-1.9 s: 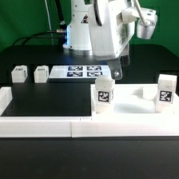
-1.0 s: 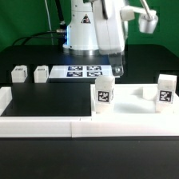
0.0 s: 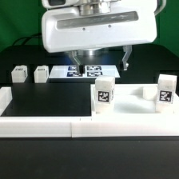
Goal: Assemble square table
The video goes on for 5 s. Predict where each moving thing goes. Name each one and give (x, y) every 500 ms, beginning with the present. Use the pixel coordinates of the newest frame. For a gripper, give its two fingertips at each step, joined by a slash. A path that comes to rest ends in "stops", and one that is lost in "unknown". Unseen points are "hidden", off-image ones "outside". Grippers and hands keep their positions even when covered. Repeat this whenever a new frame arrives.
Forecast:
white square tabletop: (136, 103) (136, 103) (136, 103) (136, 103) (135, 103) (135, 103) (114, 102) (106, 99) (100, 96) (114, 95) (105, 95)
white table leg: (105, 96) (105, 96) (105, 96) (105, 96) (104, 96) (104, 96) (84, 94) (93, 90) (105, 86) (134, 84) (131, 82)
white table leg: (166, 95) (166, 95) (166, 95) (166, 95) (165, 95) (165, 95) (144, 92) (141, 83) (136, 76) (147, 73) (132, 70)
gripper: (86, 73)/(120, 70) (84, 78)/(117, 76) (77, 105)/(108, 106) (85, 105)/(103, 106) (91, 106)/(95, 106) (91, 106)/(95, 106) (70, 105)/(73, 104) (68, 105)/(71, 105) (75, 106)/(77, 105) (102, 108)/(103, 107) (98, 108)/(98, 108)

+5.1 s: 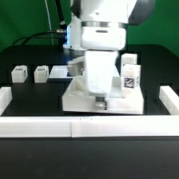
white square tabletop: (103, 95) (114, 95) (107, 96) (111, 98) (111, 100) (116, 101) (122, 103) stops
white table leg: (131, 82) (143, 79) (137, 77) (144, 78) (146, 79) (144, 79) (140, 78) stops
white table leg: (129, 69) (125, 68) (108, 67) (107, 69) (101, 71) (96, 74) (91, 77) stops
gripper: (99, 108)/(99, 108) (119, 109)/(118, 108) (125, 108)/(123, 107) (130, 109)/(128, 109) (147, 110)/(145, 109) (157, 108)/(154, 108) (158, 108)/(155, 107) (160, 107)/(158, 107) (159, 107)/(151, 106) (161, 85)/(131, 77) (123, 62)/(91, 51)

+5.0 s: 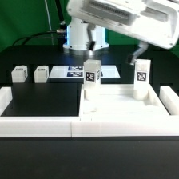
gripper: (123, 62)/(91, 51) (124, 63)/(91, 52) (80, 42)/(55, 31) (70, 43)/(56, 34) (29, 48)/(34, 42) (19, 51)/(36, 47) (21, 61)/(48, 61) (25, 60)/(51, 61) (29, 66)/(53, 66) (29, 69)/(53, 68) (33, 73)/(56, 72)

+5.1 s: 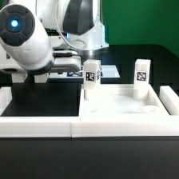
white table leg: (41, 74) (44, 74) (46, 74) (45, 59) (44, 52) (44, 53) (44, 53) (86, 55) (109, 58) (141, 65) (151, 70)
gripper: (35, 74)/(57, 72) (41, 73)/(51, 73) (42, 74)/(52, 73) (39, 53)/(50, 51) (38, 53)/(49, 51) (34, 43)/(48, 42) (40, 51)/(54, 50) (98, 46)/(114, 45) (90, 49)/(106, 49) (143, 60)/(158, 59) (142, 61)/(157, 60)

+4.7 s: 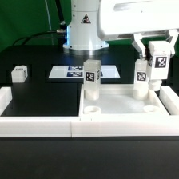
white table leg: (158, 65) (147, 73) (149, 83) (152, 86) (155, 89) (159, 92) stops
gripper: (150, 58)/(165, 57) (140, 67)/(155, 66) (142, 77)/(157, 76) (153, 81)/(167, 79) (151, 86)/(165, 84) (143, 86)/(173, 84) (142, 87)/(174, 84) (143, 85)/(177, 81) (141, 89)/(175, 83) (145, 90)/(173, 84) (152, 88)/(168, 87)

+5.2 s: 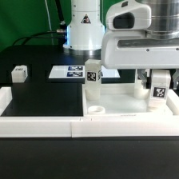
white square tabletop: (126, 103) (131, 103) (135, 104) stops
white table leg: (142, 77) (150, 77) stops
white table leg: (93, 78) (101, 77) (102, 78) stops
white table leg: (159, 92) (159, 92) (165, 93) stops
gripper: (152, 88)/(169, 88) (158, 87)/(171, 91) (165, 87)/(175, 92) (157, 85)/outside (154, 89)/outside (162, 88)/outside (162, 86)/(176, 89) (168, 85)/(175, 89) (161, 83)/outside (153, 88)/outside (158, 89)/outside

